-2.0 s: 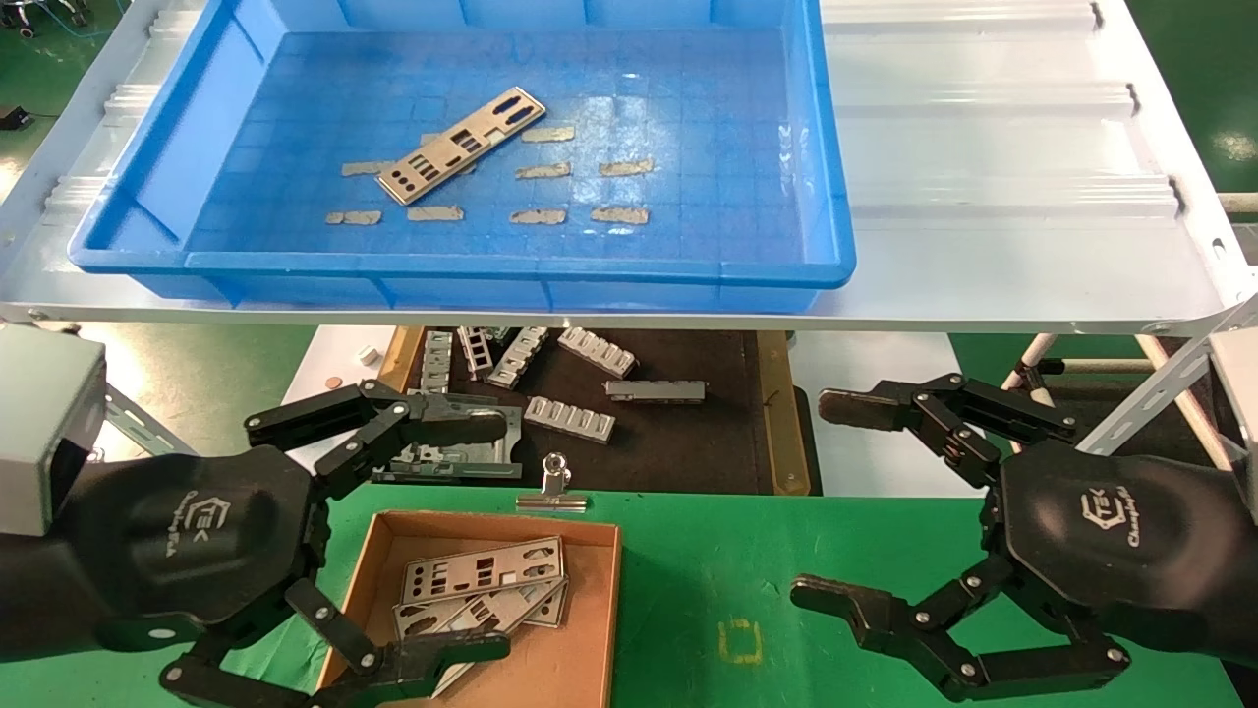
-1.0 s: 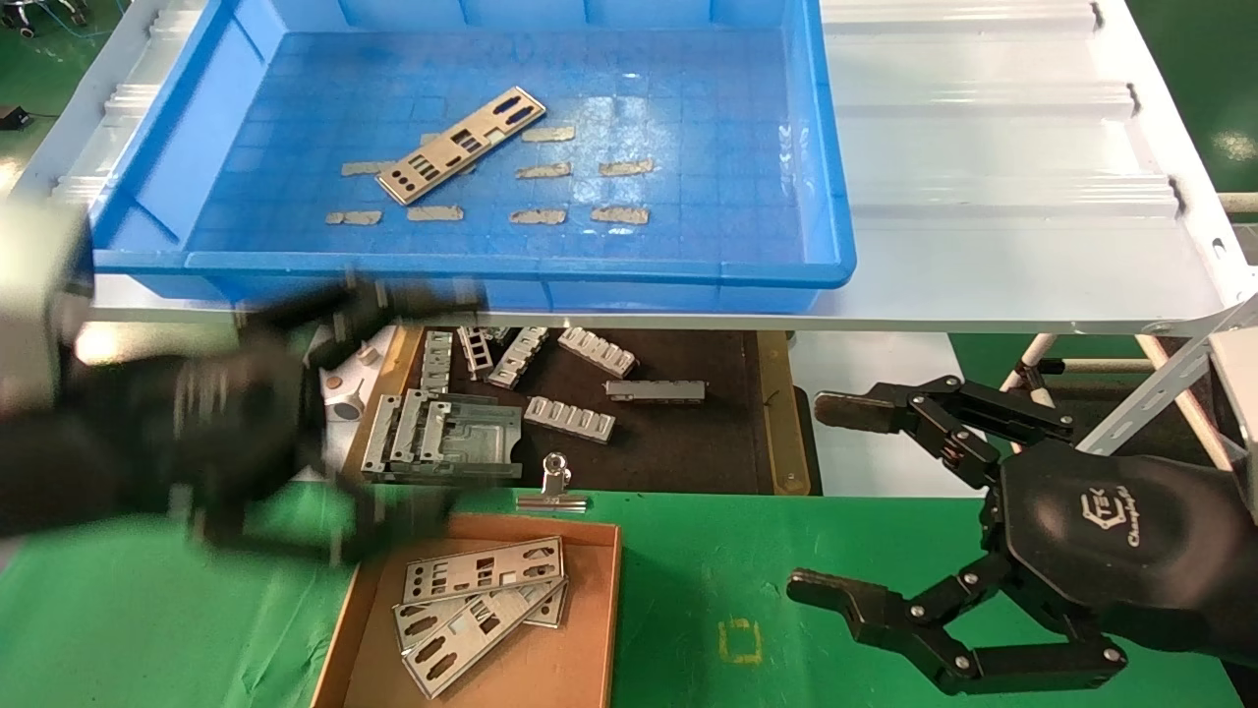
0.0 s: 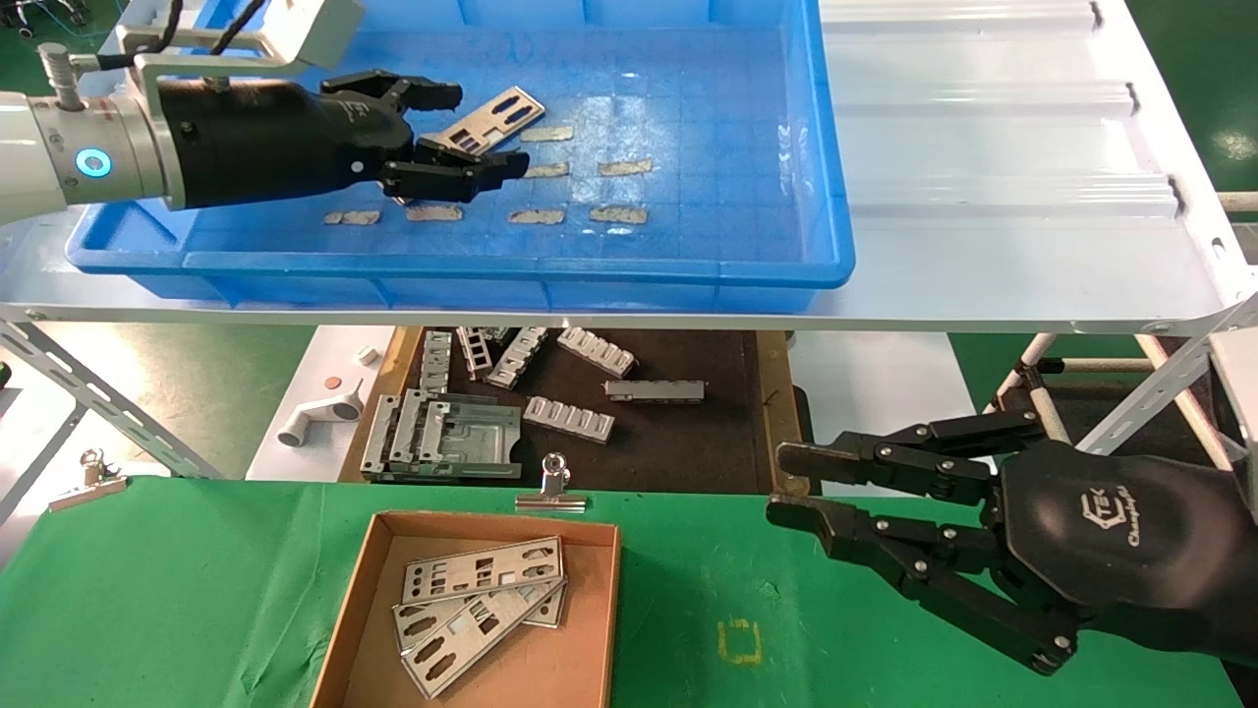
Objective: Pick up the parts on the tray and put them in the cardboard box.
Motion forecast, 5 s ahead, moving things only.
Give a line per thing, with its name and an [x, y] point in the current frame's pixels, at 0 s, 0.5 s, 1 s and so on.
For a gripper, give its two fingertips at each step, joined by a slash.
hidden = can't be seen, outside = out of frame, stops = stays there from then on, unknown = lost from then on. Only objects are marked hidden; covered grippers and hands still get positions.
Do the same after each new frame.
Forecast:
silver metal plate with cutouts: [462, 146] [462, 146] [462, 147] [466, 120] [470, 93] [464, 177] [456, 424] [476, 594] [489, 596] [485, 584] [484, 582]
left gripper: [460, 94]/[527, 163] [446, 104]/[515, 163] [452, 108]/[511, 153] [464, 77]/[512, 121] [477, 46]/[513, 89] [476, 125]/[500, 181] [467, 374]/[477, 448] [490, 555]/[499, 625] [511, 562]/[515, 623] [504, 523]/[515, 607] [514, 490]/[528, 598]

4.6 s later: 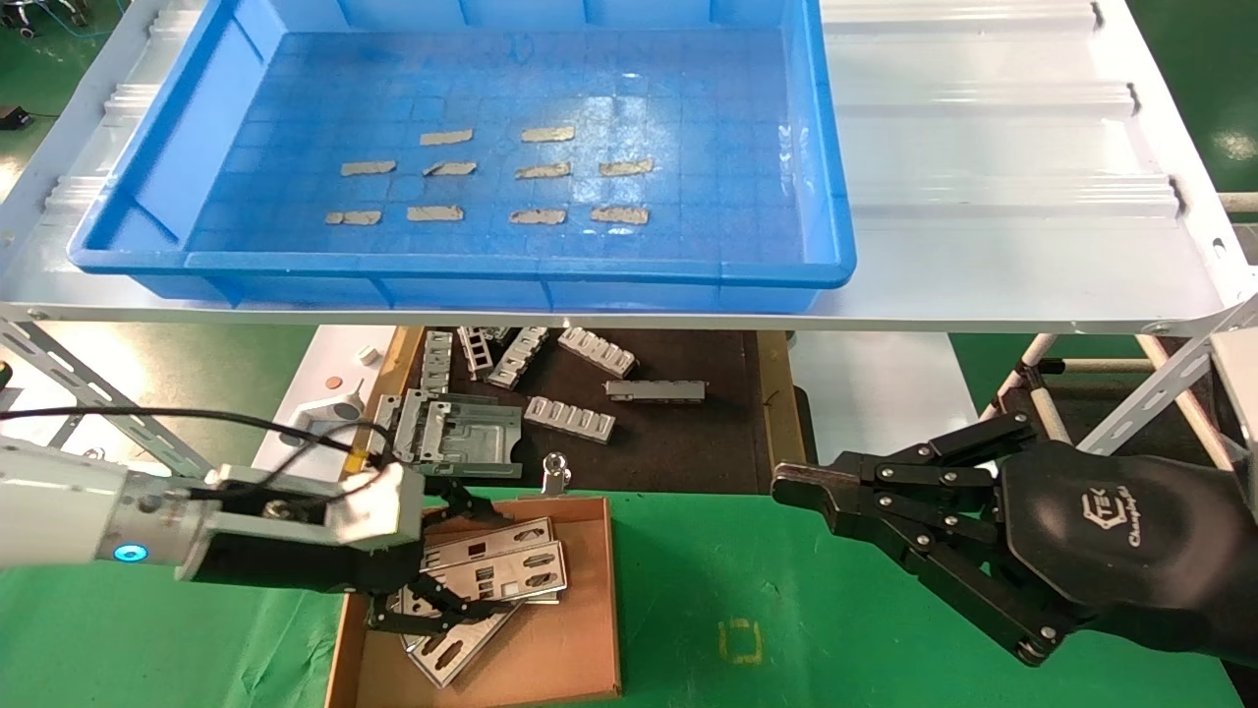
left gripper: [503, 515]/[515, 604] [516, 484]/[531, 596] [529, 453]/[548, 589] [524, 435]/[539, 605] [507, 425]/[513, 637] [501, 430]/[503, 656] stops
right gripper: [774, 474]/[773, 488] [785, 452]/[773, 517] [796, 430]/[774, 547] [807, 414]/[781, 570] [820, 403]/[792, 590] stops

